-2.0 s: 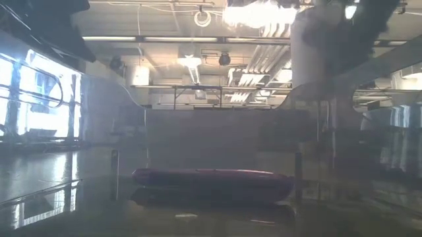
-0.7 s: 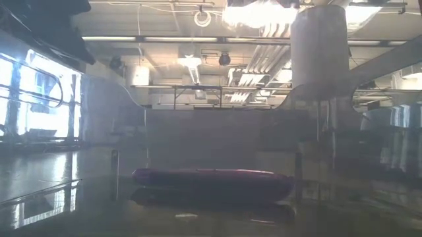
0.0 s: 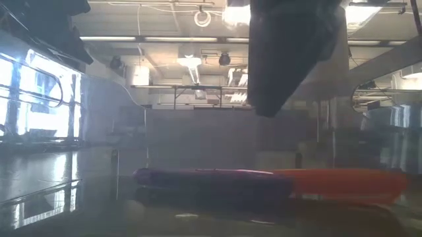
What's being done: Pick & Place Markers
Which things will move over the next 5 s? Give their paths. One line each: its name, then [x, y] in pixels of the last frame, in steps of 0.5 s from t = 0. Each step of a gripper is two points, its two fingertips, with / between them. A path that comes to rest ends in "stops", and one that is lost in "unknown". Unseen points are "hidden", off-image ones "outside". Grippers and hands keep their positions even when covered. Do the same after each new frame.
left gripper: [92, 62]/[84, 63] [95, 62]/[87, 64] [104, 73]/[96, 74] [118, 94]/[112, 94] [130, 108]/[126, 108] [136, 119]/[132, 119] [140, 129]/[134, 128] [142, 134]/[137, 132] [142, 134]/[139, 133] [138, 109]/[136, 108] [174, 80]/[171, 79]
right gripper: [266, 116]/[252, 104] [291, 30]/[284, 23] [344, 62]/[347, 61] [341, 80]/[347, 81] [320, 78]/[325, 79] [310, 76]/[316, 78] [309, 78]/[315, 79] [307, 78]/[313, 80] [306, 79]/[311, 80] [306, 79]/[311, 80] [310, 76]/[315, 78]

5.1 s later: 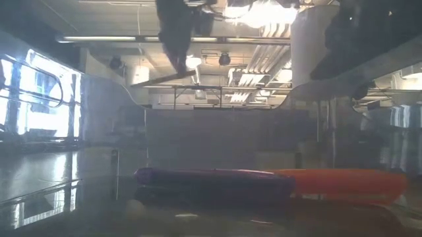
thin brown pen: [164, 80] [184, 102] hidden hidden hidden hidden hidden hidden hidden hidden hidden
left gripper: [183, 74]/[180, 74] [208, 99]/[206, 97] [216, 93]/[219, 92] [207, 70]/[209, 68] [133, 66]/[133, 65] [70, 72]/[65, 72] [53, 73]/[48, 73] [44, 74]/[38, 74] [44, 74]/[39, 74] [45, 74]/[39, 74] [48, 75]/[43, 75]
right gripper: [311, 76]/[316, 78] [314, 75]/[320, 77] [319, 76]/[324, 78] [319, 77]/[324, 79] [317, 76]/[322, 78] [322, 81]/[328, 83] [343, 99]/[351, 100] [357, 109]/[364, 110] [358, 109]/[364, 110] [360, 109]/[364, 109] [272, 48]/[276, 50]

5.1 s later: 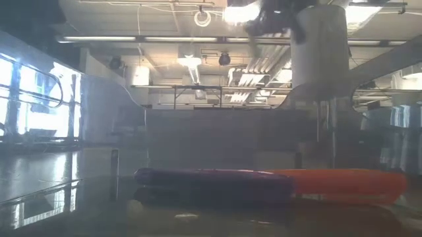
left gripper: [49, 75]/[44, 75] [51, 73]/[46, 74] [54, 71]/[48, 72] [56, 71]/[50, 72] [56, 74]/[51, 75] [56, 78]/[50, 79] [43, 92]/[37, 92] [4, 128]/[1, 125] outside outside outside
right gripper: [251, 33]/[254, 35] [236, 65]/[240, 66] [222, 97]/[227, 97] [212, 116]/[217, 116] [218, 83]/[222, 82] [243, 53]/[247, 52] [311, 61]/[317, 62] [350, 76]/[355, 77] stops

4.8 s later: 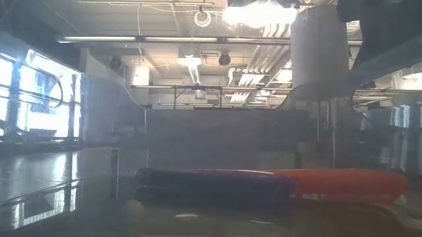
pink marker: hidden hidden hidden [142, 40] [149, 175] [84, 186] [58, 191] stops
left gripper: outside outside outside outside [158, 21]/[182, 18] [114, 20]/[135, 17] [84, 44]/[88, 44] [82, 63]/[75, 64] [79, 58]/[73, 59] stops
right gripper: [349, 74]/[354, 76] [349, 73]/[354, 74] [349, 72]/[354, 74] [349, 71]/[354, 73] [346, 69]/[351, 71] [333, 67]/[339, 69] [313, 76]/[319, 78] [307, 99]/[315, 99] [311, 117]/[320, 117] [306, 134]/[316, 134] [306, 139]/[310, 139]

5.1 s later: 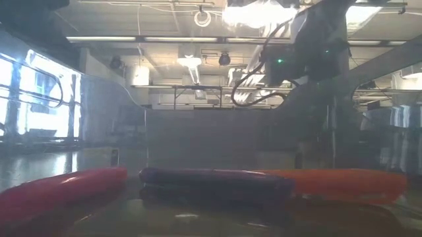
thin dark pen: hidden hidden [235, 75] [206, 90] hidden hidden hidden hidden hidden hidden hidden
left gripper: [78, 57]/[72, 58] [78, 55]/[71, 57] [79, 55]/[72, 56] [80, 55]/[73, 56] [81, 55]/[74, 56] [89, 55]/[81, 56] [88, 58]/[80, 60] [53, 58]/[47, 59] [23, 65]/[17, 66] [10, 85]/[5, 85] [6, 100]/[1, 99]
right gripper: [306, 140]/[309, 140] [309, 100]/[312, 100] [234, 76]/[237, 76] [210, 93]/[212, 92] [220, 97]/[215, 94] [249, 67]/[244, 64] [299, 77]/[302, 78] [330, 79]/[335, 80] [345, 76]/[350, 77] stops

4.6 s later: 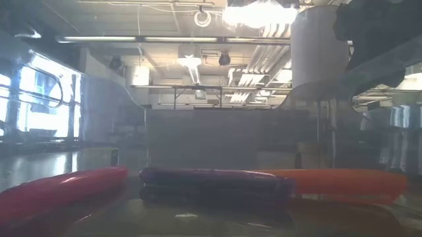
left gripper: [8, 89]/[2, 89] [6, 103]/[1, 102] [4, 111]/[1, 109] outside outside outside outside outside outside outside [22, 156]/[12, 158]
right gripper: [344, 74]/[349, 76] [344, 74]/[349, 76] [343, 74]/[348, 75] [340, 74]/[345, 75] [336, 74]/[342, 76] [332, 75]/[337, 76] [327, 76]/[332, 77] [325, 76]/[330, 78] [323, 77]/[328, 78] [321, 76]/[326, 77] [315, 73]/[321, 77]

